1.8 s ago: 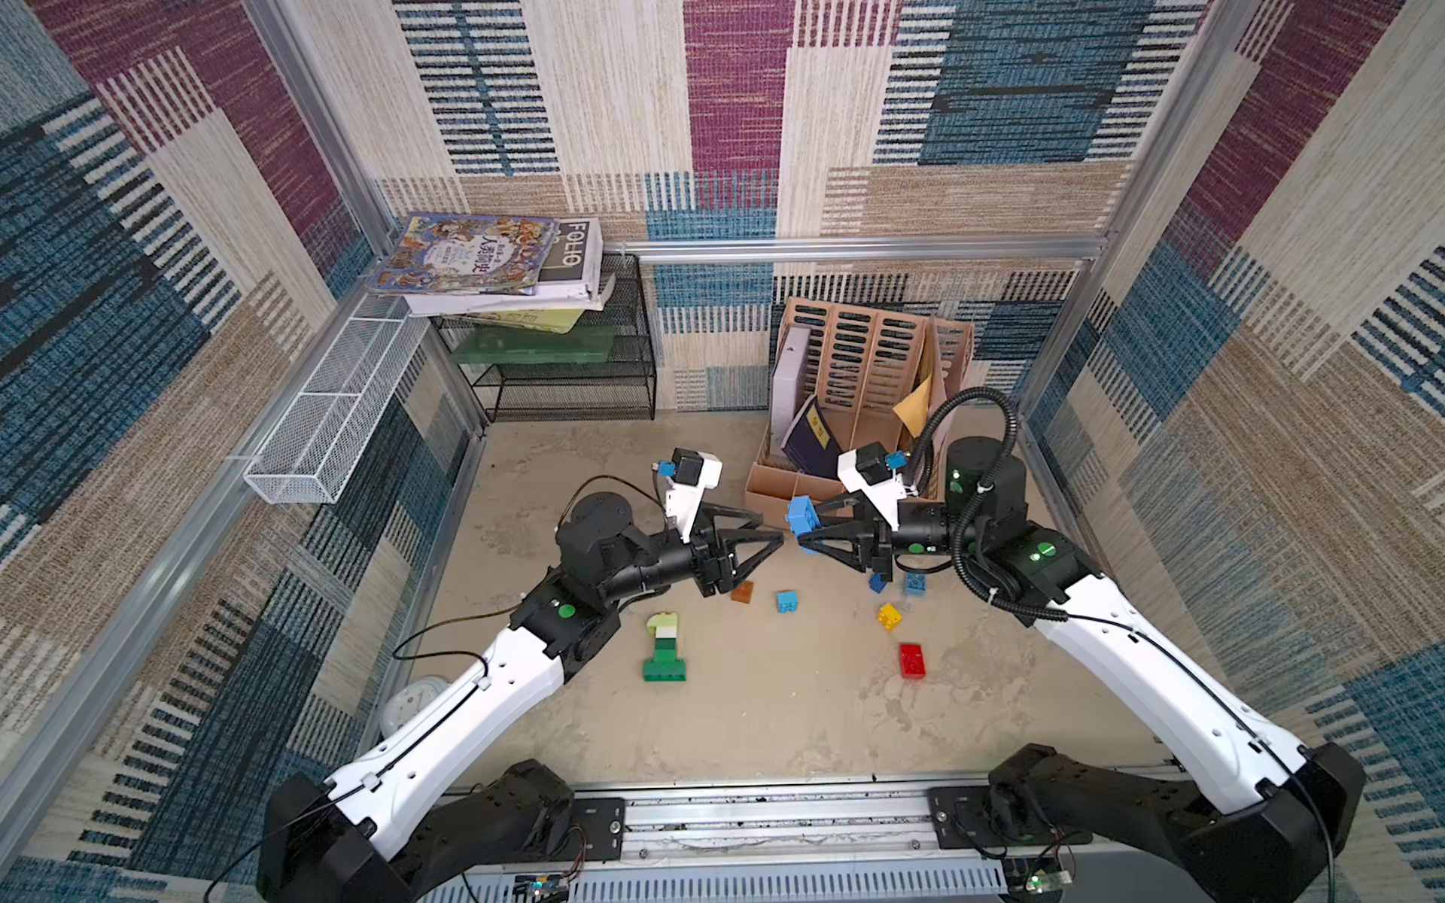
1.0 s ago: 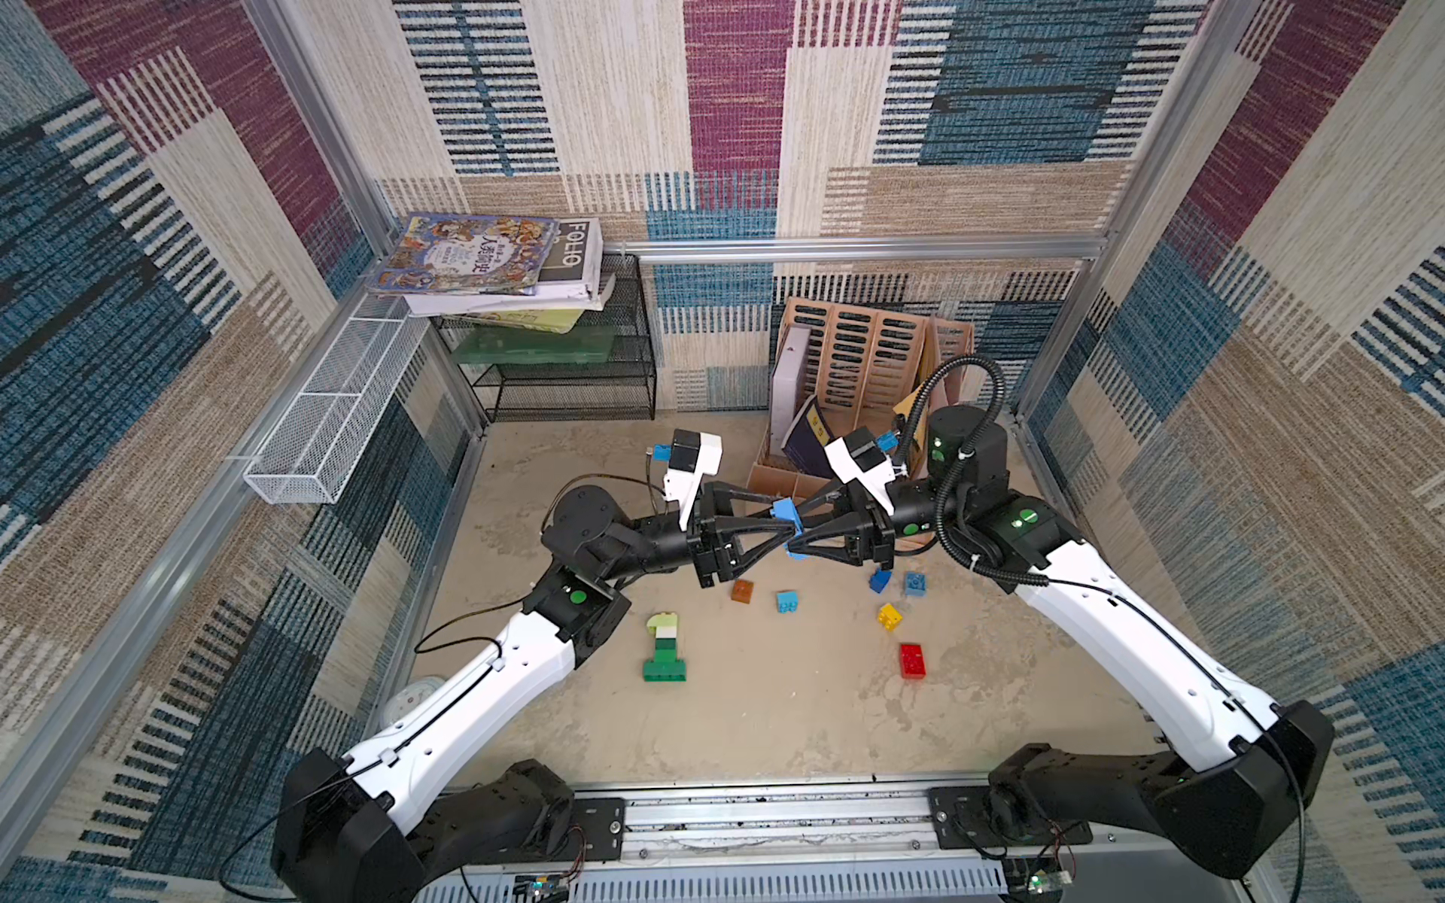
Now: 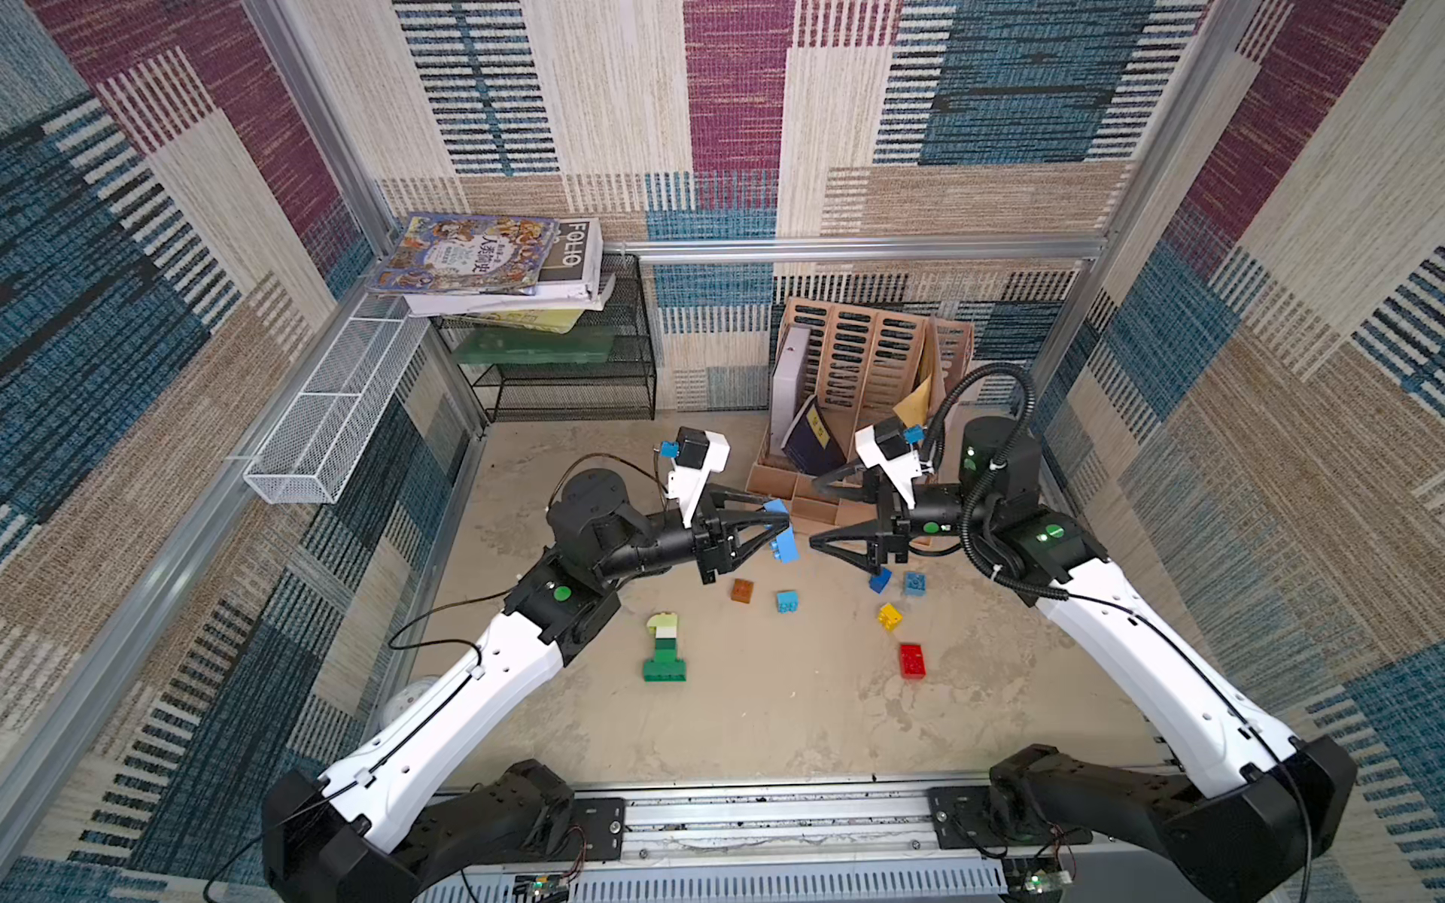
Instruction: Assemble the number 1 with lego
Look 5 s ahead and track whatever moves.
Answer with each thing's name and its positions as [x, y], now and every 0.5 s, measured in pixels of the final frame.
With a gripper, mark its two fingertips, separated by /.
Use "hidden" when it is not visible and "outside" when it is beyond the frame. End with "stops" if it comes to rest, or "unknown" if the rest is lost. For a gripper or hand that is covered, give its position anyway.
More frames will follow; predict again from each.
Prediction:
long blue lego brick: [779, 531] [774, 625] [750, 661] stops
brown lego brick: [741, 589] hidden hidden hidden hidden [741, 589] [741, 589] hidden hidden [756, 600] [758, 649]
robot's left gripper: [777, 504]/[786, 520] [792, 600]/[803, 618] [767, 654]/[769, 675] [768, 653]/[770, 681] [769, 601]/[785, 640] [672, 544]/[713, 552] [607, 580]/[648, 566] [583, 591]/[624, 572] [575, 591]/[616, 572] [589, 586]/[628, 568] [607, 581]/[644, 564]
robot's right gripper: [811, 537]/[814, 484] [933, 512]/[975, 523] [952, 524]/[994, 542] [955, 516]/[1000, 534] [882, 517]/[930, 511] [786, 556]/[818, 524] [747, 592]/[761, 555] [735, 605]/[742, 576] [737, 603]/[740, 586] [746, 601]/[750, 583] [761, 664]/[759, 643]

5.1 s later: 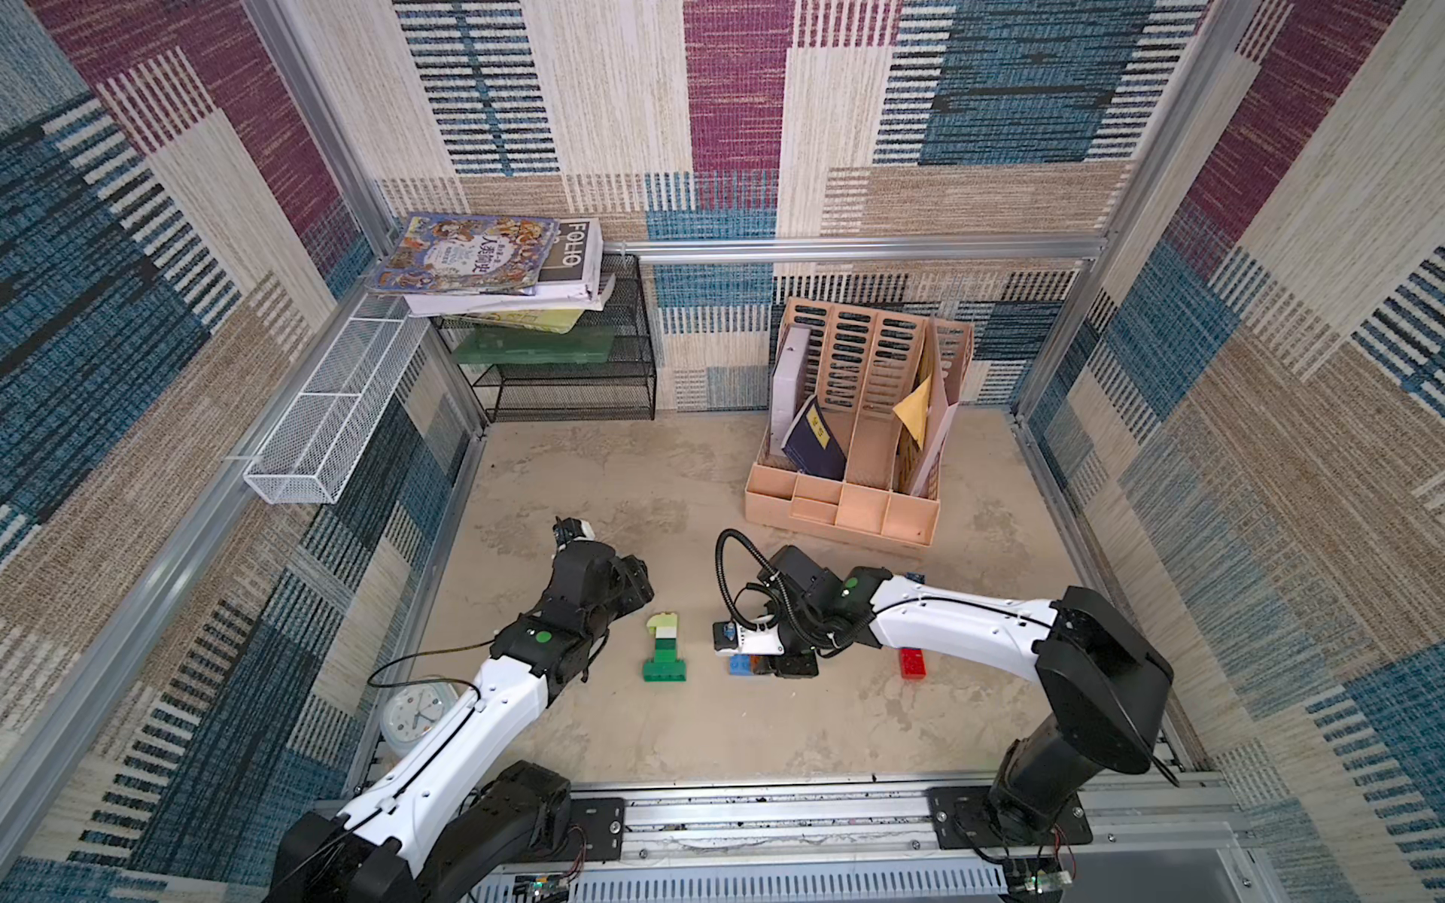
robot's left gripper: [606, 583]/[643, 565] [602, 586]/[639, 569] [601, 588]/[638, 570] [600, 588]/[637, 570] [597, 591]/[634, 572] [614, 580]/[651, 565] [727, 554]/[761, 575] [787, 579]/[806, 611] [784, 590]/[797, 616] [789, 605]/[793, 612] [764, 570]/[773, 576]
robot's right gripper: [758, 669]/[756, 647] [747, 667]/[746, 646] [748, 670]/[747, 649] [744, 673]/[743, 652] [732, 658]/[733, 612] [771, 583]/[798, 543] [897, 528]/[934, 528] [938, 538]/[981, 538] [940, 538]/[983, 538] [937, 539]/[978, 538] [901, 545]/[936, 530]

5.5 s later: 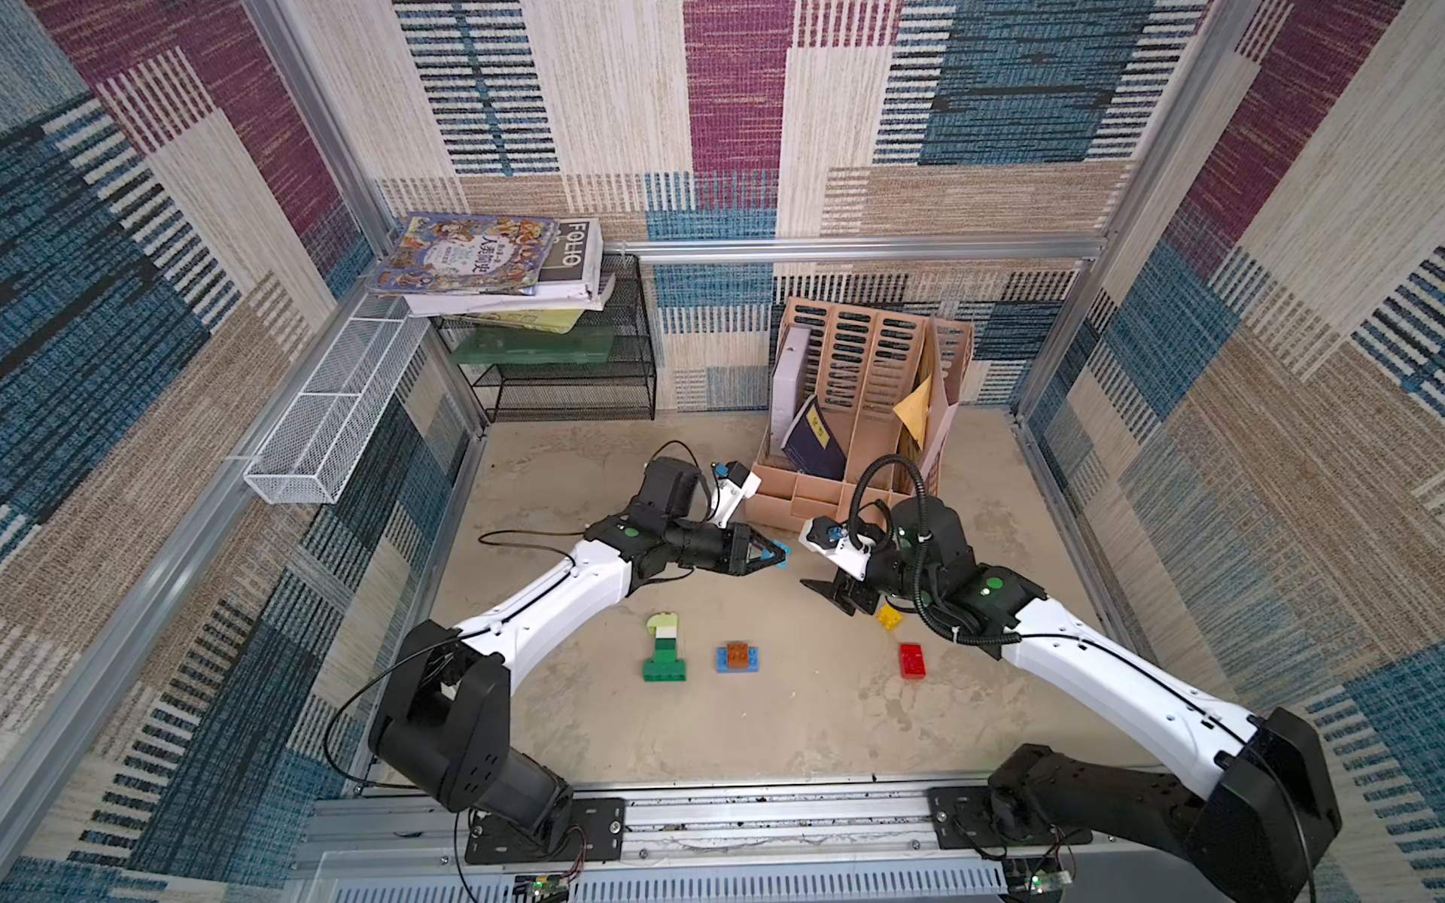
cyan lego brick: [777, 553] [779, 564] [774, 564] [771, 593] [743, 624] [736, 640] [736, 652] [732, 651] [727, 650] [723, 650] [747, 648]
robot's left gripper: [775, 555]/[782, 556] [778, 563]/[785, 563] [776, 562]/[782, 563] [696, 559]/[723, 558] [592, 587]/[623, 571] [569, 602]/[600, 580] stops
robot's right gripper: [803, 579]/[821, 535] [772, 575]/[780, 540] [771, 569]/[776, 548] [776, 592]/[780, 571] [739, 638]/[737, 617] [733, 655]/[730, 635] [740, 663]/[737, 643] [735, 659]/[732, 639] [732, 666]/[729, 646] [723, 666]/[720, 646] [757, 660]/[756, 640]

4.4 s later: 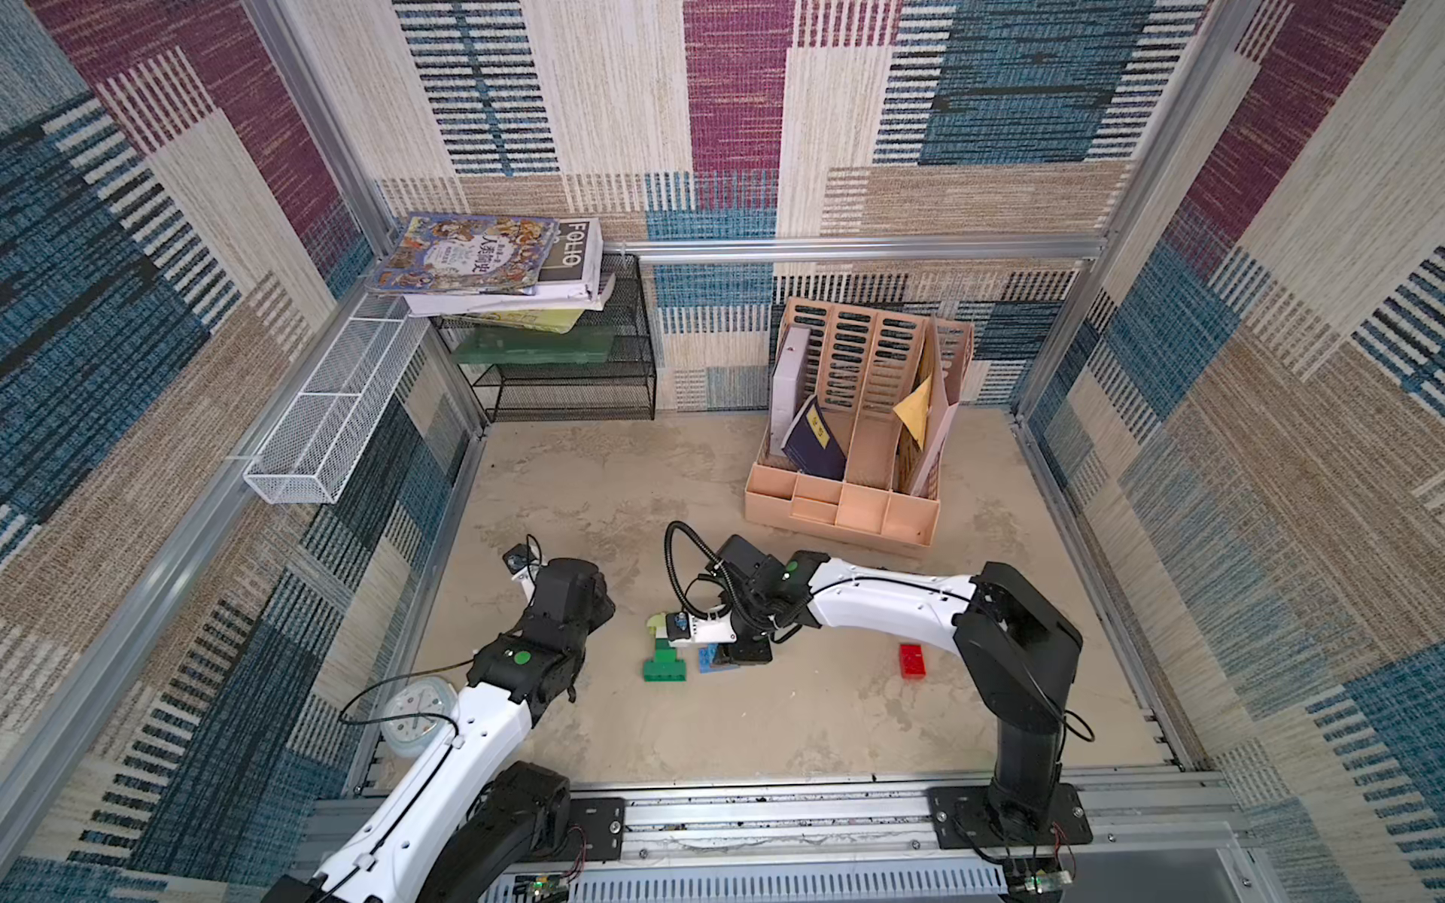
long blue lego brick: [720, 659] [743, 657] [761, 657] stops
cyan lego brick: [718, 650] [743, 648] [763, 648] [774, 648] stops
yellow lego brick: hidden hidden hidden [890, 614] hidden hidden hidden hidden hidden [786, 564] hidden
robot's left gripper: [561, 605]/[592, 582] [563, 606]/[594, 584] [566, 605]/[596, 584] [589, 579]/[620, 562] [620, 552]/[651, 539] [617, 558]/[648, 545] [622, 548]/[653, 538] [707, 529]/[733, 553] [760, 545]/[780, 600] [776, 543]/[790, 577] [779, 543]/[788, 565]
robot's right gripper: [722, 667]/[720, 647] [747, 660]/[745, 639] [765, 656]/[766, 607] [847, 581]/[881, 560] [871, 601]/[908, 593] [876, 616]/[900, 611] [879, 614]/[892, 612] [832, 568]/[841, 565] [793, 557]/[798, 553] [777, 554]/[781, 550] [773, 555]/[778, 551]

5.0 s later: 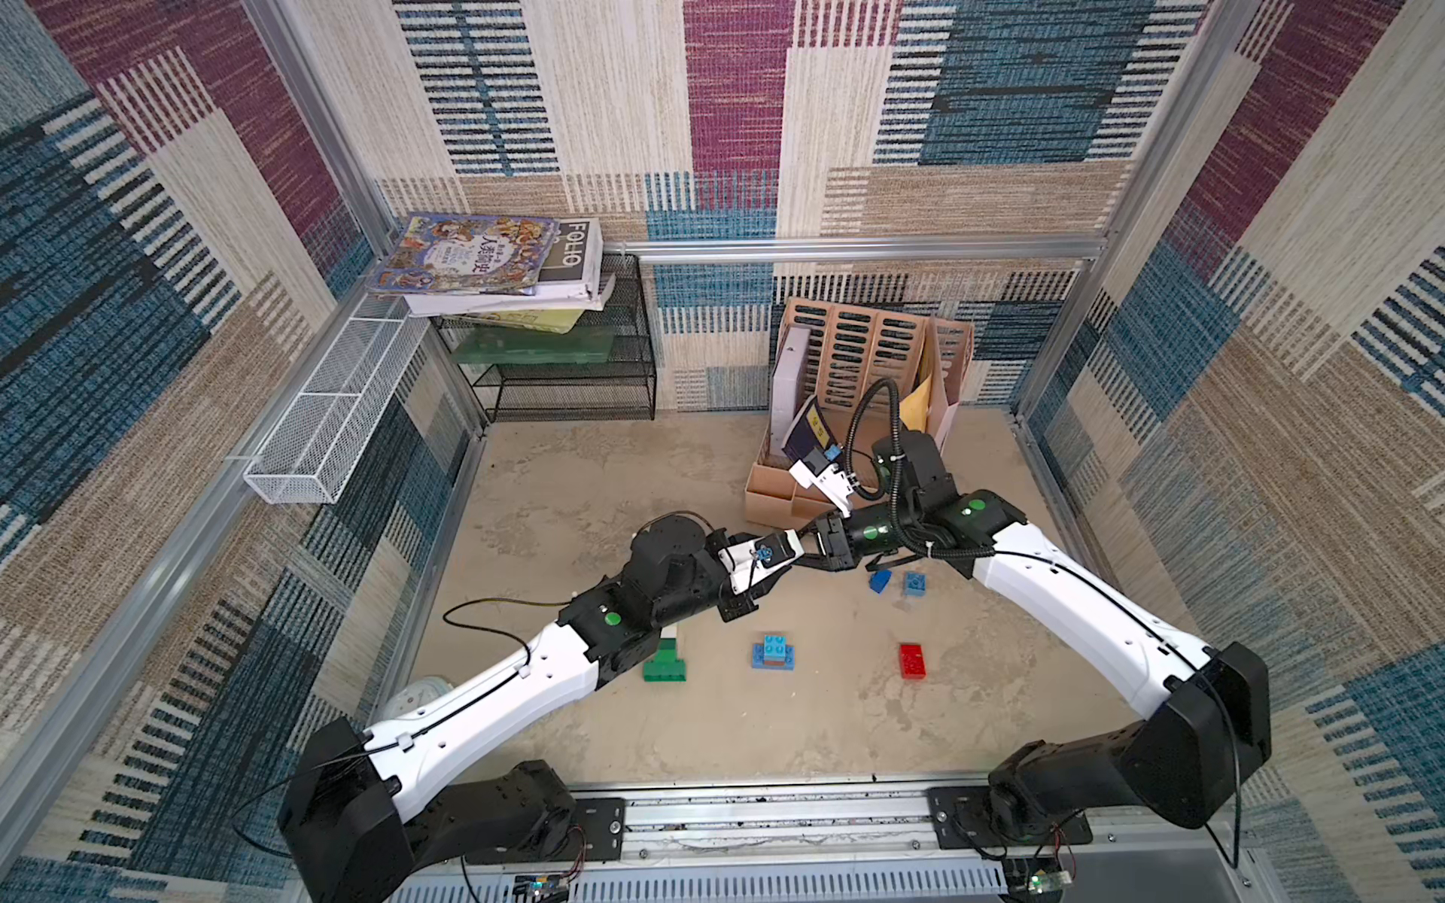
robot's left gripper: [779, 543]/[788, 565] [769, 554]/[778, 576] [760, 628]/[761, 651] [776, 625]/[774, 646] [778, 633]/[777, 653] [776, 638]/[776, 658] [777, 636]/[777, 656] [776, 635]/[776, 655] [774, 635]/[774, 654] [767, 631]/[768, 656] [769, 599]/[774, 655]
robot's right gripper: [773, 555]/[778, 551] [809, 530]/[828, 522] [858, 534]/[884, 529] [868, 543]/[895, 538] stops

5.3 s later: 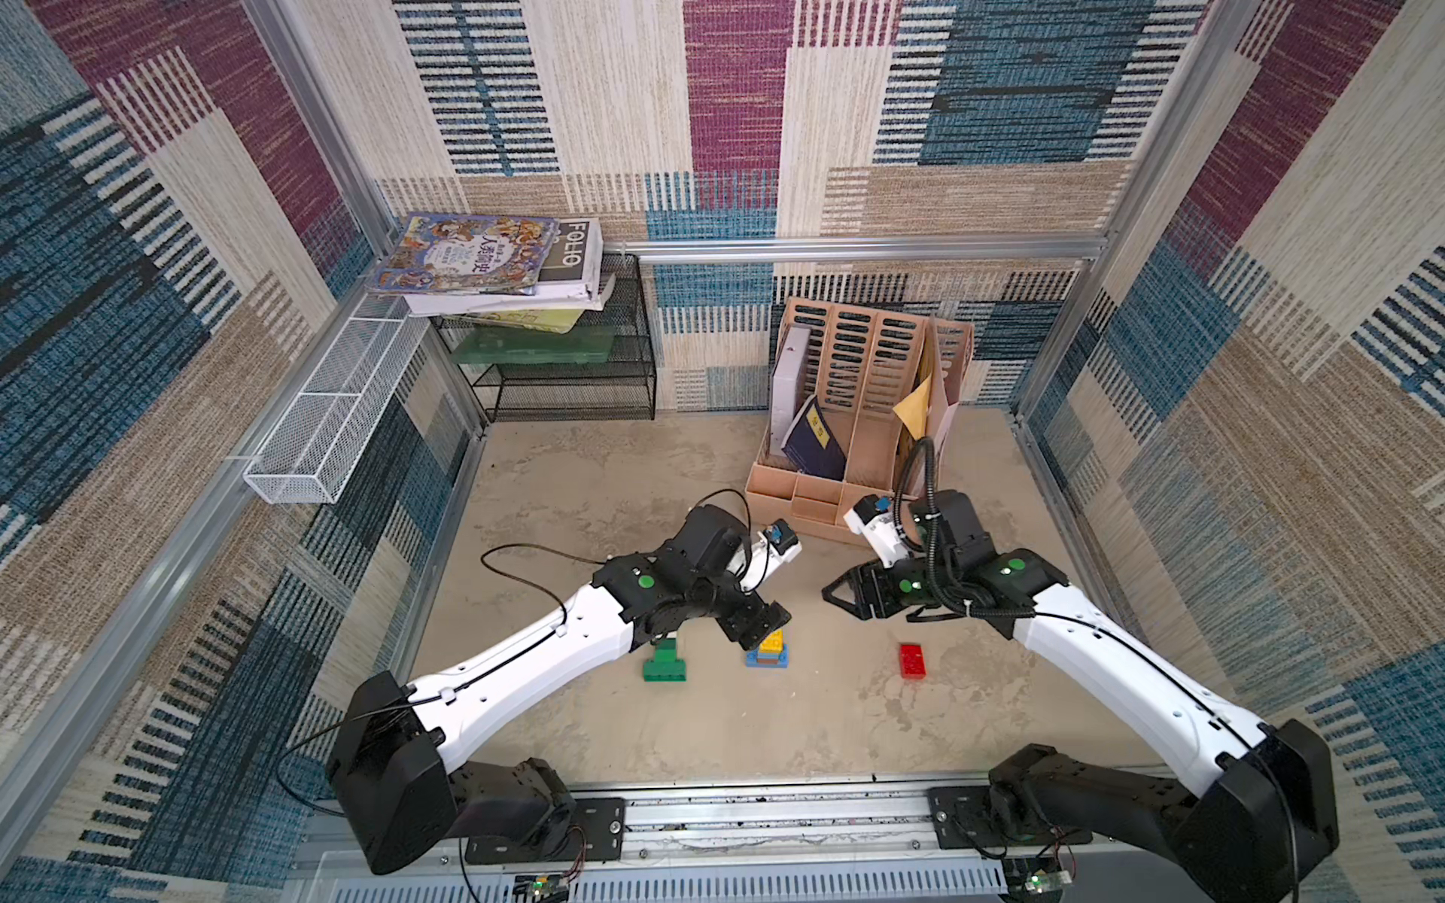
robot's left gripper: [754, 576]/[787, 618] [688, 609]/[734, 606] [680, 615]/[726, 605] [677, 614]/[724, 603] [676, 616]/[722, 605] [684, 592]/[731, 589] [740, 548]/[782, 565] [723, 545]/[768, 561] [705, 549]/[752, 563] stops
robot's right gripper: [825, 592]/[850, 583] [782, 630]/[809, 621] [771, 639]/[792, 632] [765, 637]/[778, 634] [753, 639]/[767, 636] [765, 582]/[799, 574] [905, 584]/[944, 594] [873, 571]/[909, 585] [869, 568]/[896, 583] [873, 577]/[887, 585] [881, 567]/[893, 572]

